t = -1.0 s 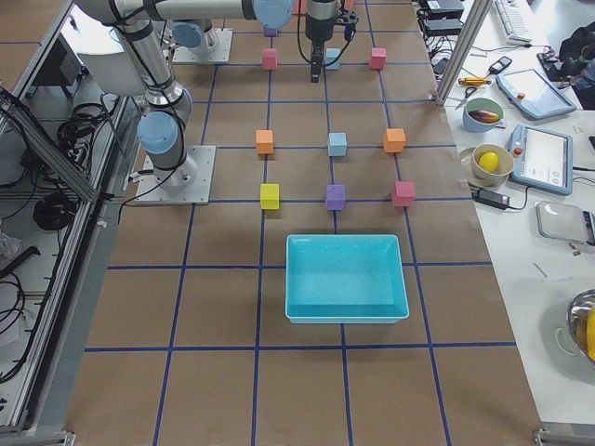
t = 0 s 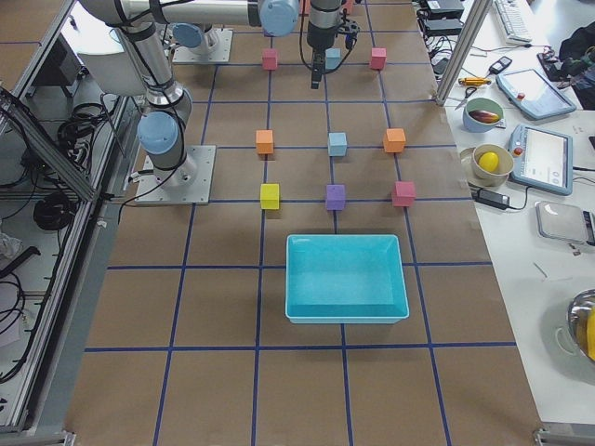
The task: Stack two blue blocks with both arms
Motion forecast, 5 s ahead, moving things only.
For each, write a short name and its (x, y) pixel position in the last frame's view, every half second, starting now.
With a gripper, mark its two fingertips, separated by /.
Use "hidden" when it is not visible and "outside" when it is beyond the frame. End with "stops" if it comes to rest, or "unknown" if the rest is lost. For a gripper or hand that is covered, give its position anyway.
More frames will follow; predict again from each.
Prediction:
light blue block: (337, 144) (337, 144) (337, 144) (338, 143) (345, 138) (351, 132) (362, 111) (362, 96) (357, 95) stops
robot's left gripper: (334, 26)/(334, 38) (337, 43)/(336, 55) (332, 48)/(332, 61) (332, 52)/(333, 62) (333, 55)/(334, 62) (336, 51)/(337, 58) (340, 46)/(340, 53) (337, 38)/(337, 46) (340, 36)/(340, 44) (347, 38)/(347, 46) (353, 40)/(353, 47)
robot's right gripper: (317, 69)/(315, 88) (339, 97)/(339, 116) (346, 121)/(347, 140) (340, 132)/(343, 150) (339, 136)/(341, 151) (352, 129)/(353, 140) (367, 103)/(368, 114) (366, 89)/(366, 99) (360, 88)/(360, 98) (358, 89)/(359, 100) (361, 82)/(363, 98)

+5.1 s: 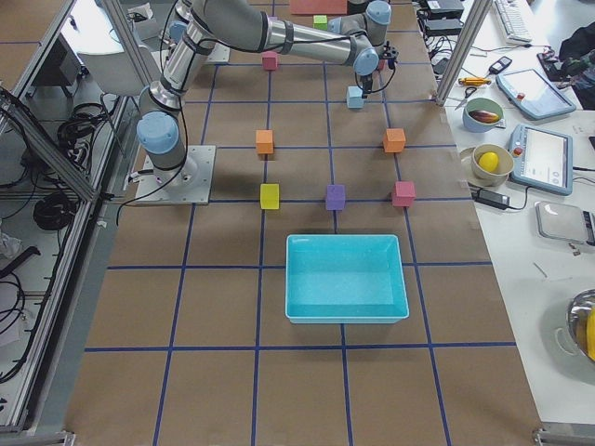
light blue block: hidden hidden (364, 66) (360, 76) (358, 79) (357, 82) stops
robot's left gripper: (353, 40)/(354, 48) (359, 47)/(360, 55) (363, 60)/(365, 67) (358, 72)/(360, 80) (356, 76)/(358, 84) (357, 78)/(359, 86) (357, 81)/(359, 88) (357, 81)/(359, 90) (357, 76)/(362, 89) (354, 50)/(358, 63) outside/(340, 11)
robot's right gripper: (363, 81)/(364, 97) (370, 75)/(370, 93) (354, 61)/(353, 80) (338, 65)/(337, 84) (329, 65)/(329, 83) (326, 60)/(327, 78) stops

